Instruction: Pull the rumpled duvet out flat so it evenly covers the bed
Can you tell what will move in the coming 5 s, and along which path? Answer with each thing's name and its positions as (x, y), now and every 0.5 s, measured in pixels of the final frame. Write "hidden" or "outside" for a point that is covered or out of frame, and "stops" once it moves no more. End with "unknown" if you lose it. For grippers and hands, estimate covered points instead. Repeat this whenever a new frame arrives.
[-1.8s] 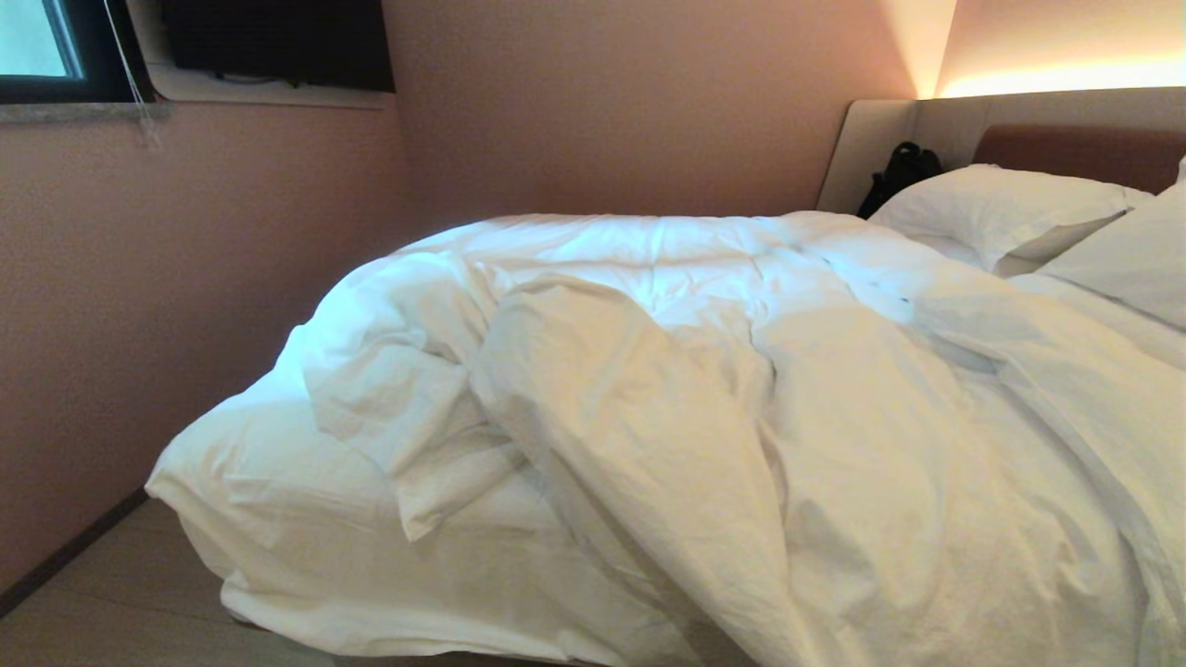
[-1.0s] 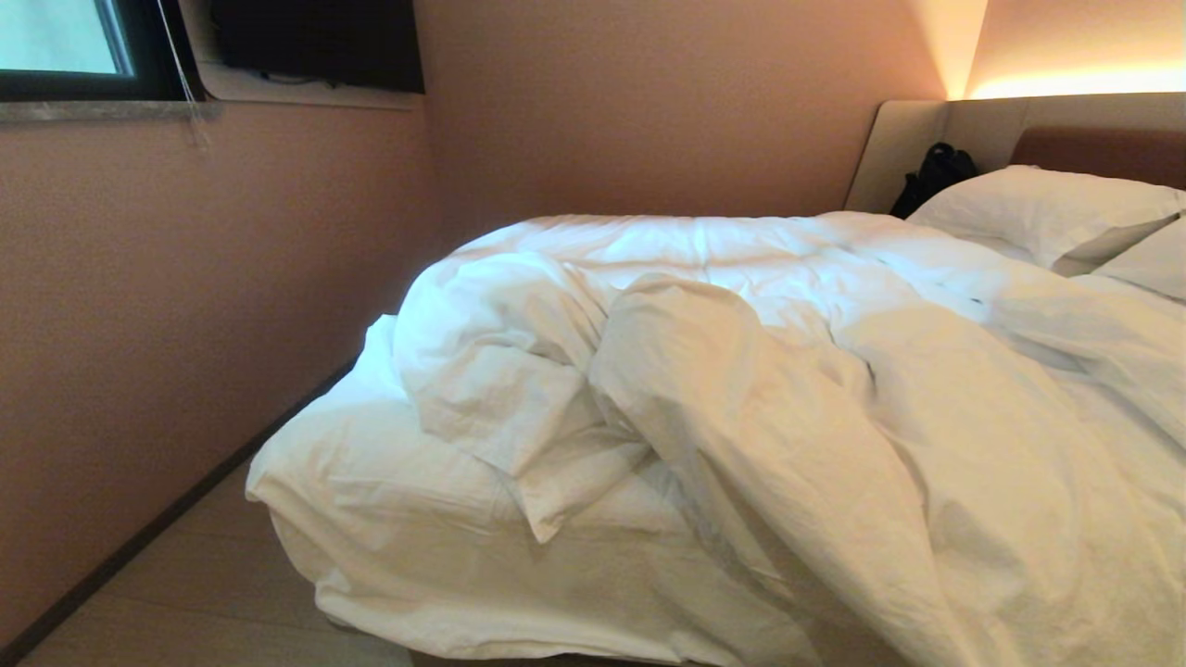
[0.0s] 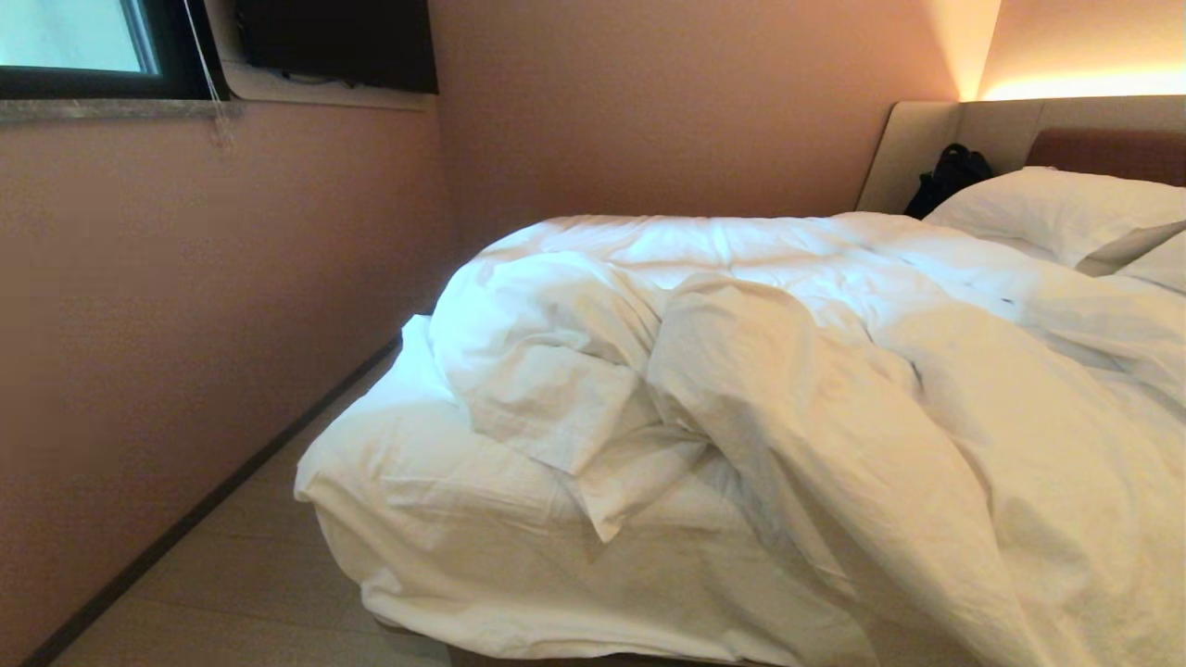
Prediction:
robot's left gripper: outside outside outside outside outside outside (120, 293) (276, 279) (427, 342) (506, 393) (525, 415)

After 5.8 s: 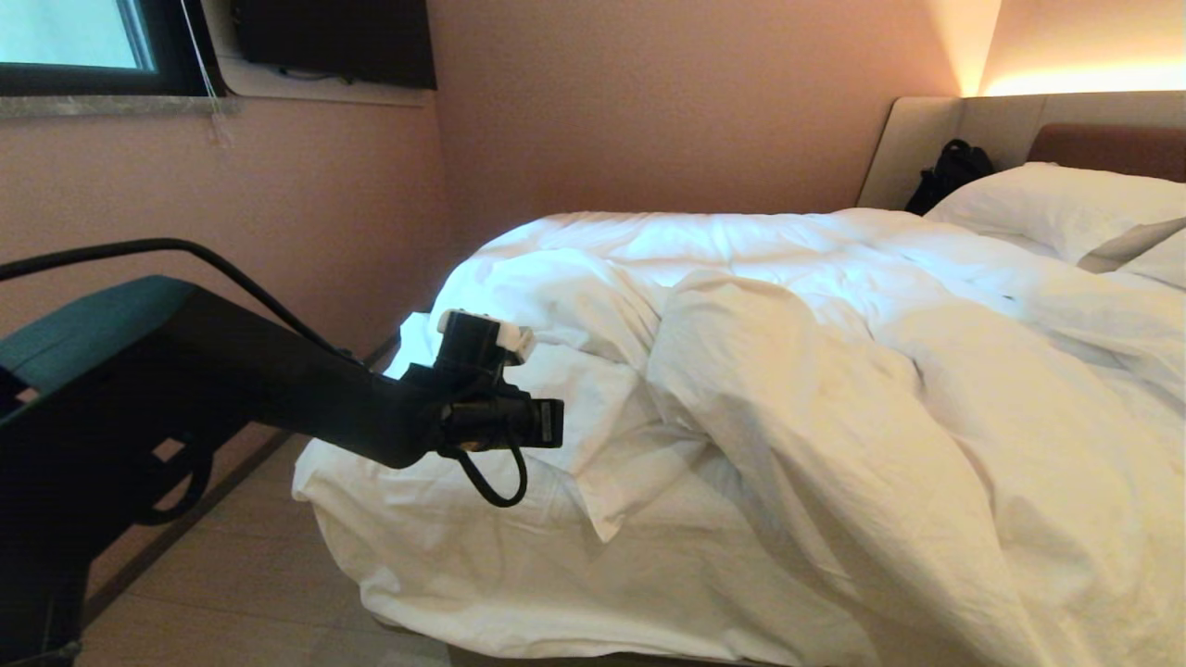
robot's left gripper: (547, 428) (559, 433) (574, 451) (584, 453) (586, 463) (586, 465) (585, 465) (586, 463) (585, 456) (571, 432) (518, 376)

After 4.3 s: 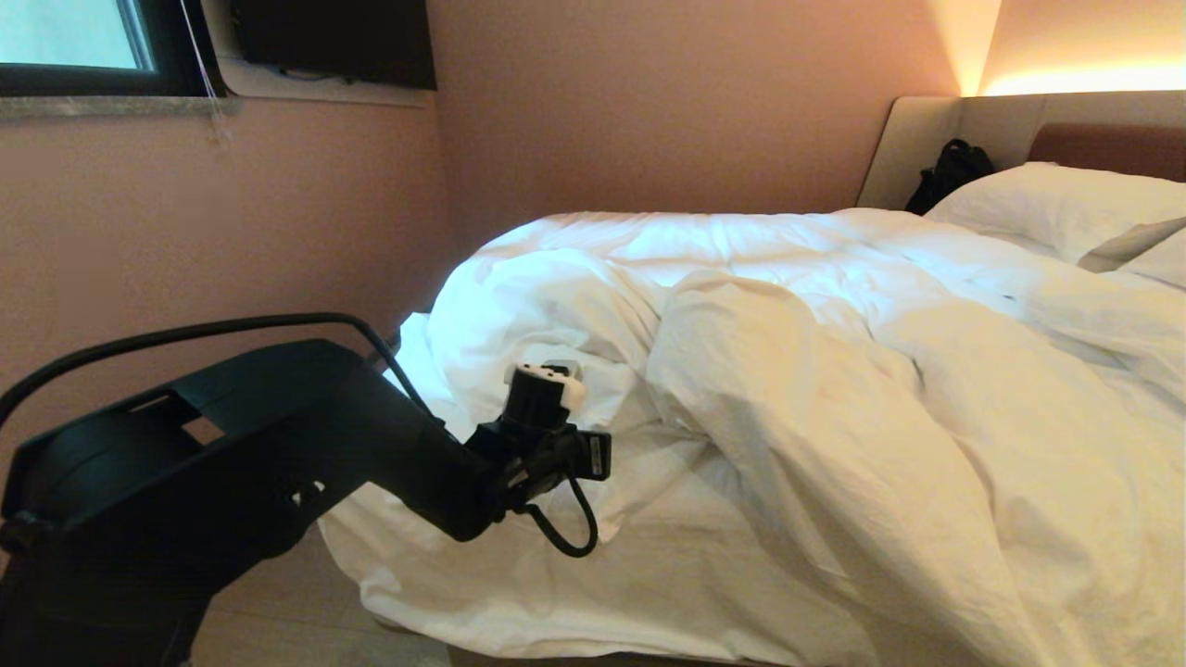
white duvet: (867, 400) (867, 400) (865, 398) (862, 397) (858, 395) (851, 393) stops
robot's left gripper: (581, 445) (536, 393) (488, 354) (442, 326) (403, 299) (328, 272) (328, 290) (330, 290) (334, 302) (353, 325) (365, 360)

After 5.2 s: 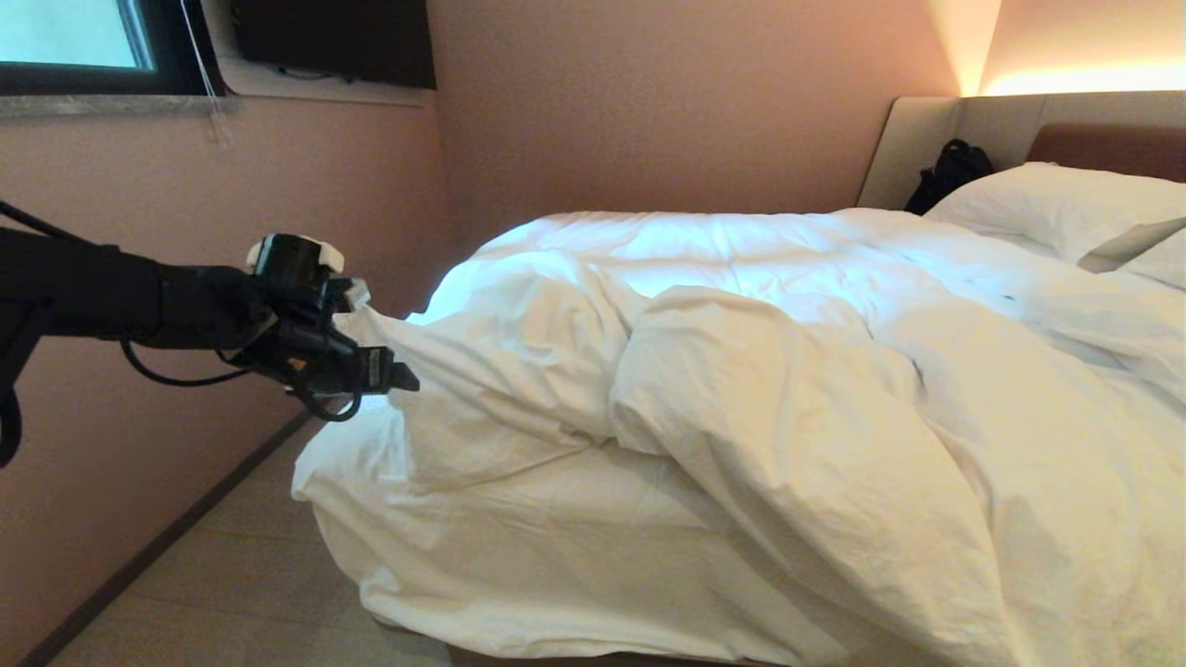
robot's left gripper: (367, 387) (369, 403) (378, 426) (387, 438) (391, 446) (396, 449) (412, 450) (418, 453) (424, 454) (427, 462) (441, 461)

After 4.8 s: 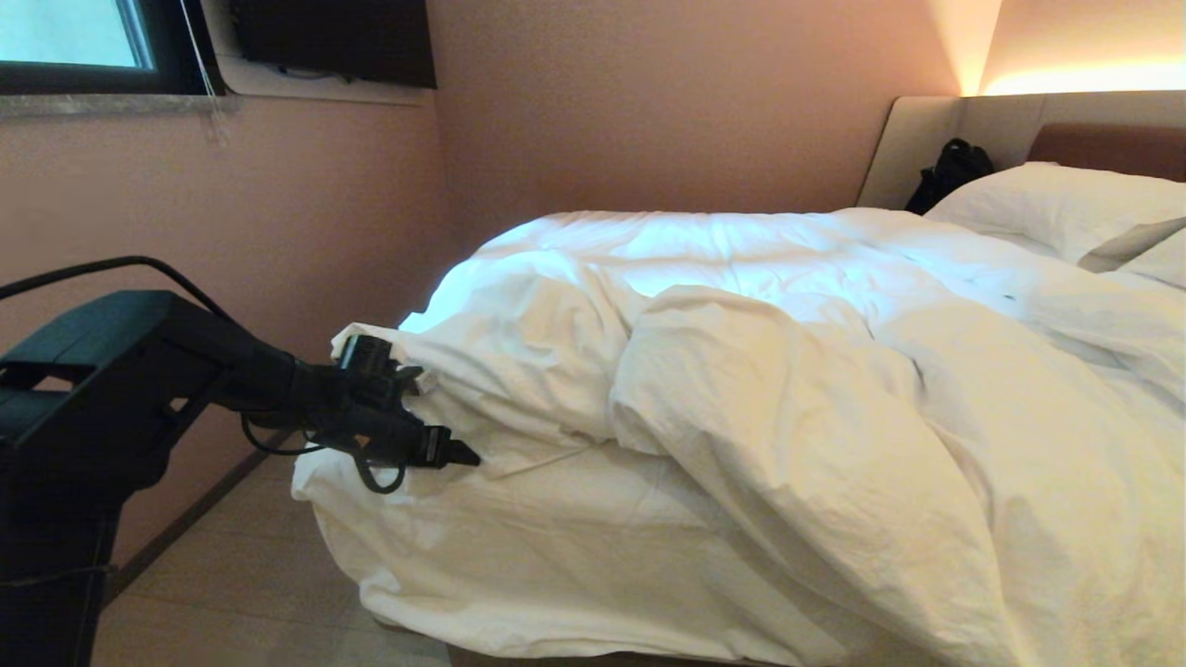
white duvet: (841, 396) (841, 396) (841, 396) (841, 396) (843, 396) (848, 395) (850, 395) (841, 395) (819, 396) (790, 398) (775, 398)
robot's left gripper: (437, 462) (441, 459) (442, 457) (442, 455) (440, 449) (417, 409) (365, 361) (323, 326) (253, 291) (133, 252) (75, 229)

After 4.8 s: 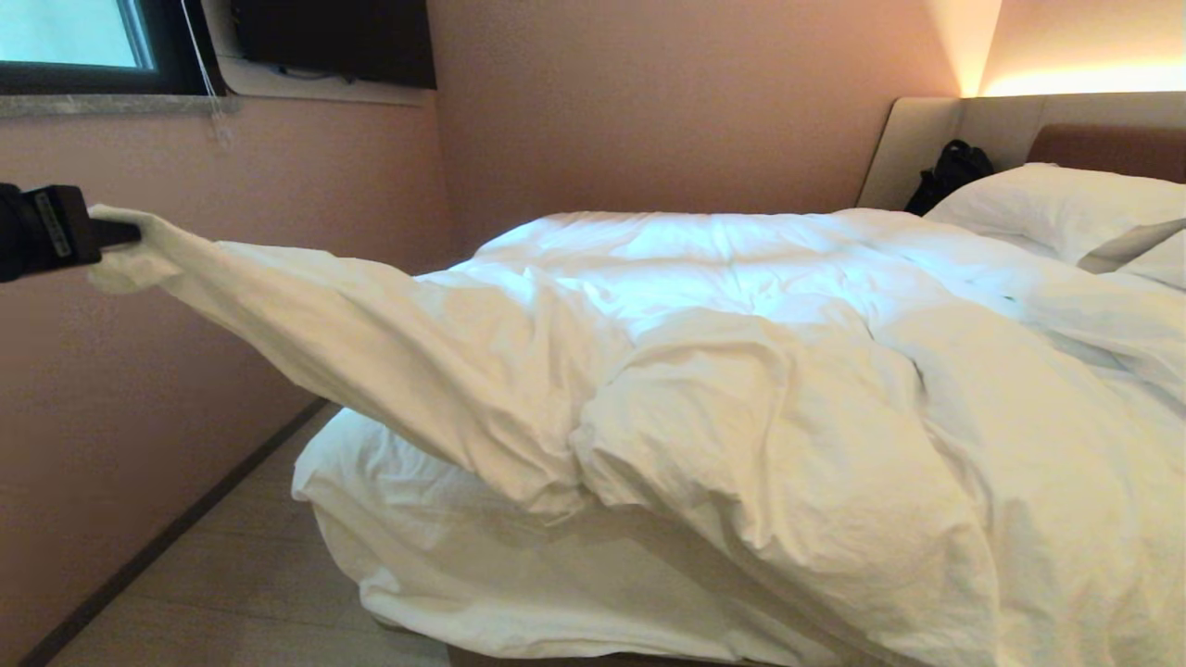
white duvet: (780, 398) (766, 397) (745, 397) (718, 400) (691, 405) (678, 412) (672, 416) (663, 421) (653, 427) (646, 433) (645, 439)
robot's left gripper: (98, 239) (47, 220) outside outside outside stops

